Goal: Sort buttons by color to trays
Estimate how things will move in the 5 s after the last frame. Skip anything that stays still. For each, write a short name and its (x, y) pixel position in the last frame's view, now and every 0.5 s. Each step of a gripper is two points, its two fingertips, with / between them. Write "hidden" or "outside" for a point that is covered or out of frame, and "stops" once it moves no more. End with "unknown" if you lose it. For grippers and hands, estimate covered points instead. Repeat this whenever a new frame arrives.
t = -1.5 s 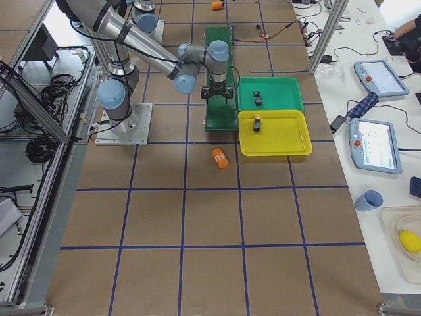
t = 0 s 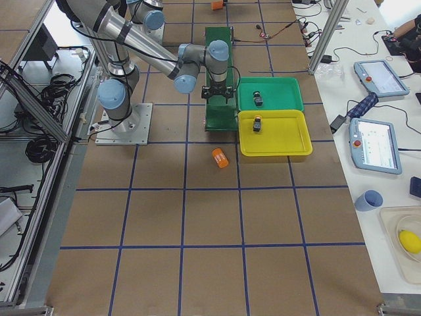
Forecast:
plain orange cylinder: (217, 5) (218, 3) (220, 1) (222, 4) (224, 12) (227, 20) (223, 26) (220, 32) (217, 38) (218, 41) (219, 43)
green push button: hidden hidden hidden hidden hidden (216, 94) (218, 95) (220, 96) (226, 97) (245, 99) (256, 100)
robot's left gripper: (223, 2)/(224, 8) (219, 4)/(220, 10) (220, 5)/(221, 9) outside/(226, 1) (232, 5)/(226, 7) (230, 20)/(222, 22) (223, 32)/(215, 33) (220, 37)/(213, 37) (225, 34)/(212, 35) (233, 22)/(218, 26) (239, 7)/(227, 14)
robot's right gripper: (208, 103)/(226, 103) (208, 103)/(225, 103) (208, 103)/(225, 103) (208, 101)/(225, 101) (208, 100)/(225, 100) (208, 100)/(225, 100) (208, 101)/(224, 101) (210, 101)/(223, 101) (222, 100)/(229, 100) (248, 100)/(256, 100) (253, 101)/(261, 101)

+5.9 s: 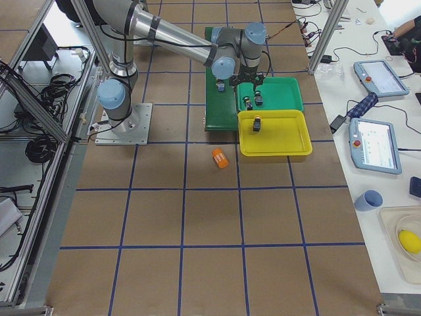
yellow push button: (220, 85) (221, 88) (221, 91) (221, 93) (222, 96) (224, 98) (227, 98) (230, 98) (240, 107) (251, 117) (256, 121)
robot's right gripper: (236, 91)/(254, 91) (217, 98)/(235, 98) (214, 101)/(231, 101) (213, 101)/(231, 101) (214, 101)/(231, 101) (213, 101)/(231, 101) (215, 103)/(228, 103) (223, 102)/(231, 102) (251, 106)/(259, 105) (256, 121)/(264, 120) (246, 115)/(265, 115)

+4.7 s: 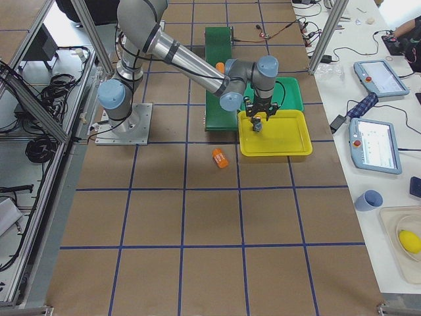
plain orange cylinder: (220, 71) (221, 74) (221, 76) (221, 79) (221, 82) (221, 84) (221, 87) (222, 89) (222, 92) (222, 95) (222, 98)
robot's right gripper: (253, 121)/(266, 120) (242, 109)/(261, 109) (227, 95)/(246, 97) (226, 73)/(245, 78) (228, 50)/(244, 58) (230, 41)/(235, 54) (228, 34)/(229, 47) (225, 36)/(227, 49) (230, 37)/(231, 50) (235, 38)/(236, 51) (235, 38)/(236, 51)

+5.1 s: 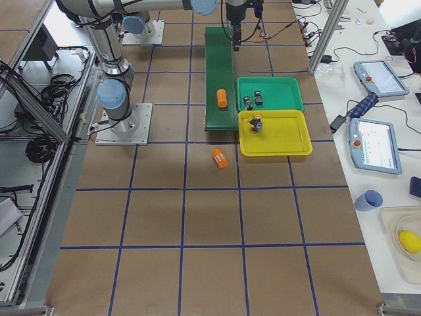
plain orange cylinder: (222, 98) (222, 101) (222, 104) (222, 106) (222, 109) (223, 112) (223, 115) (223, 118) (223, 122) (223, 128) (225, 146)

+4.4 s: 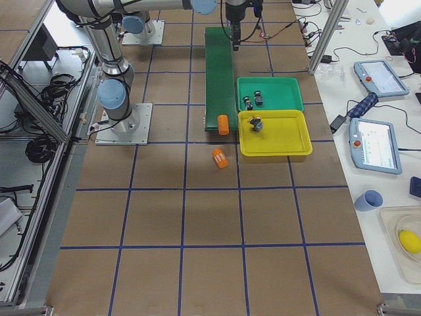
plain orange cylinder: (223, 124) (225, 143) (224, 156) (221, 159) stops
orange cylinder with white lettering: (220, 158) (218, 159) (216, 161) (212, 164) (210, 165) stops

